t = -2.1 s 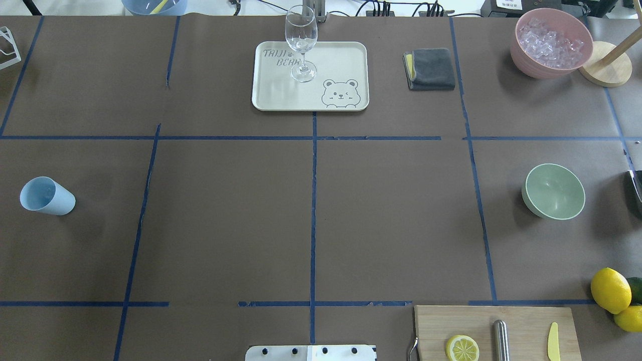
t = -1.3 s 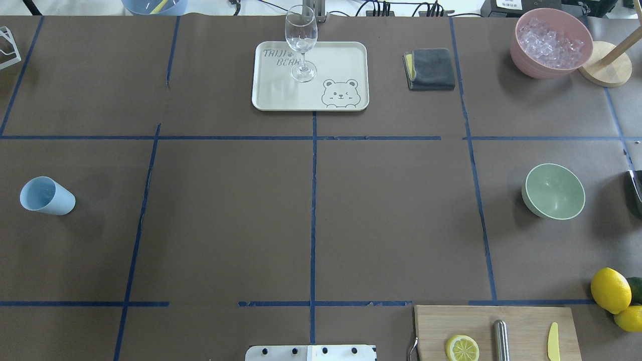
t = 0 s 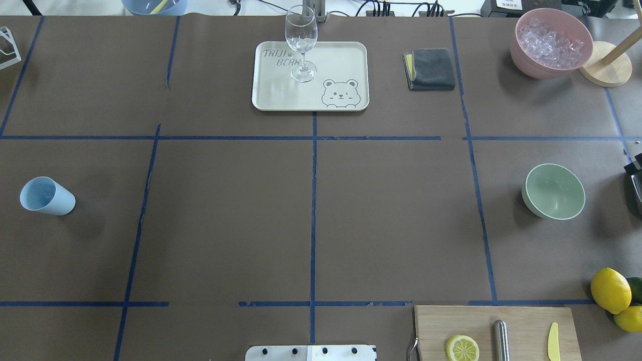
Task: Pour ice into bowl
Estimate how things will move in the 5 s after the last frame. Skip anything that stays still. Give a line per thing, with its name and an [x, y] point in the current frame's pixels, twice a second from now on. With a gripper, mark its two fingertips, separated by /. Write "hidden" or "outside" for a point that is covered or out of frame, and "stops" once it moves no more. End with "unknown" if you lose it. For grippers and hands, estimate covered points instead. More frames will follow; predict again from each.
green bowl: [554, 192] [554, 192] [554, 192] [548, 191] [533, 187] [457, 171] [347, 184] [311, 192] [274, 200] [260, 203] [260, 203]
robot's right gripper: [628, 171]/outside [574, 176]/[607, 175] [557, 189]/[588, 188] [560, 194]/[572, 194] [548, 187]/[549, 187] [475, 175]/[477, 176] [365, 198]/[367, 198] [291, 210]/[293, 211] [282, 212]/[284, 213] [270, 204]/[295, 217] [297, 162]/[333, 184]

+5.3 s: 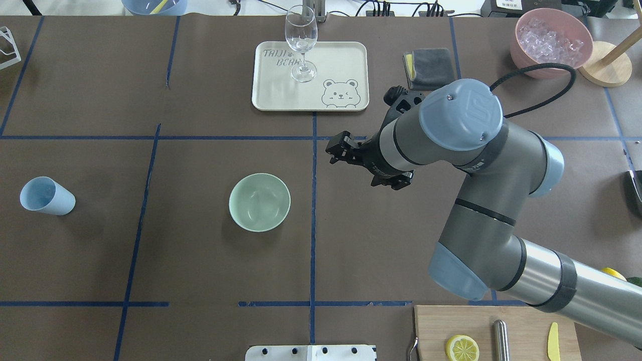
robot's left gripper: outside outside outside outside/[28, 208] [2, 219]/[39, 222] [15, 215]/[53, 217] [29, 215]/[66, 216] [26, 206]/[64, 207] [25, 198]/[63, 199] [28, 195]/[67, 195] [33, 187]/[71, 187]
robot's right gripper: [336, 160]/[374, 180] [352, 153]/[389, 172] [356, 151]/[393, 171] [357, 150]/[394, 170] [360, 151]/[396, 170] [363, 152]/[400, 172] stops

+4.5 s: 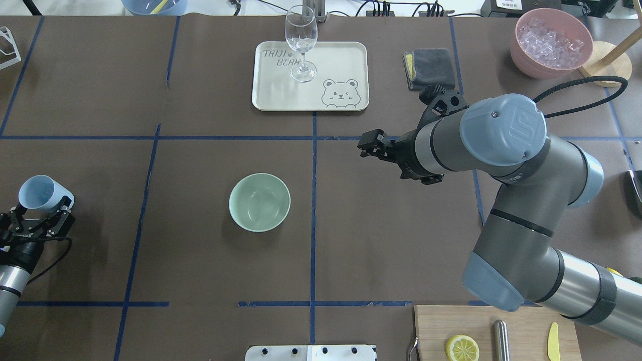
light blue cup: [45, 195] [44, 192] [45, 189] [68, 181] [124, 166] [174, 174] [200, 185] [224, 187] [226, 184] [219, 181] [220, 181]
clear ice cubes: hidden hidden hidden hidden [138, 163] [173, 176] [199, 189] hidden hidden [252, 199] [263, 206]
robot's left gripper: [28, 195]/[67, 195] [33, 187]/[71, 187] [35, 185]/[69, 184] [60, 175]/[89, 178] [123, 153]/[152, 164] [165, 156]/[192, 172] [198, 172]/[220, 191] [221, 167]/[234, 188] [219, 160]/[219, 179] [226, 160]/[213, 175] [229, 161]/[213, 174]

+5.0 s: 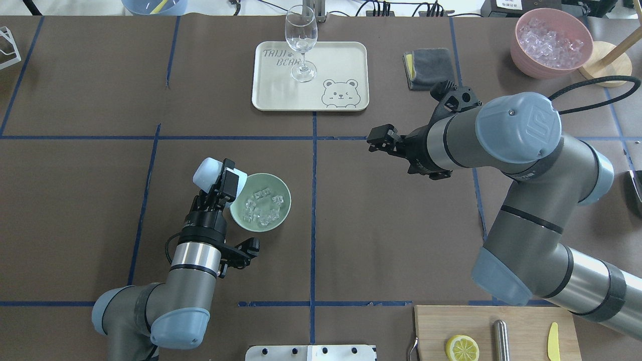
light blue cup: [220, 180] [213, 177] [178, 184] [129, 187] [74, 188] [31, 192] [33, 196] [35, 197] [48, 188] stops
robot's left gripper: [229, 161]/[213, 174] [220, 154]/[214, 171] [170, 161]/[178, 181] [105, 172]/[133, 188] [63, 181]/[97, 187] [33, 186]/[62, 190] [31, 190]/[59, 194] [35, 189]/[63, 192] [46, 181]/[74, 183] [43, 180]/[71, 183] [40, 181]/[69, 183]

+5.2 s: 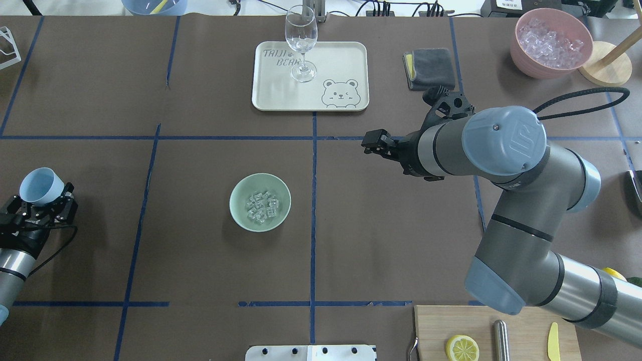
robot's left gripper: [39, 182]/[68, 184] [34, 187]/[73, 191] [23, 198]/[60, 204] [6, 214]/[40, 224] outside outside outside outside stops
robot's right gripper: [368, 150]/[403, 169] [367, 149]/[403, 168] [367, 149]/[403, 168] [366, 149]/[402, 168] [364, 150]/[400, 169] [343, 158]/[380, 177] [324, 180]/[361, 196] [283, 195]/[320, 209] [268, 198]/[302, 210] [275, 208]/[293, 215] [286, 208]/[289, 209]

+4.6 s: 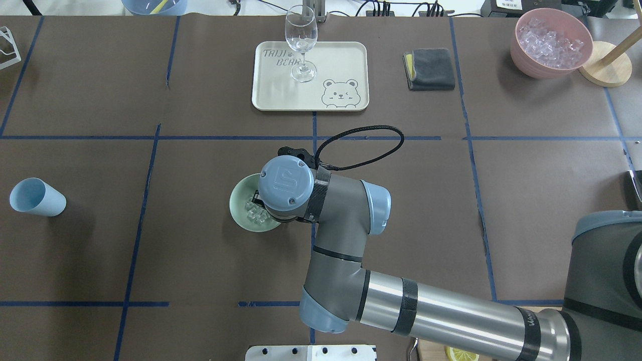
green bowl: [260, 203] [271, 191] [334, 187] [404, 183] [474, 180] [515, 189] [545, 200] stops
clear ice cubes: [262, 210] [273, 198] [332, 194] [397, 190] [462, 187] [503, 196] [533, 206] stops
robot's right gripper: [278, 210]/[290, 215] [292, 203]/[295, 204] [360, 191]/[363, 192] [425, 185]/[427, 186] [496, 183]/[499, 184] [551, 193]/[553, 193] [561, 201]/[563, 201] [560, 205]/[562, 205] [549, 201]/[558, 202] [580, 173]/[608, 180] [635, 149]/outside

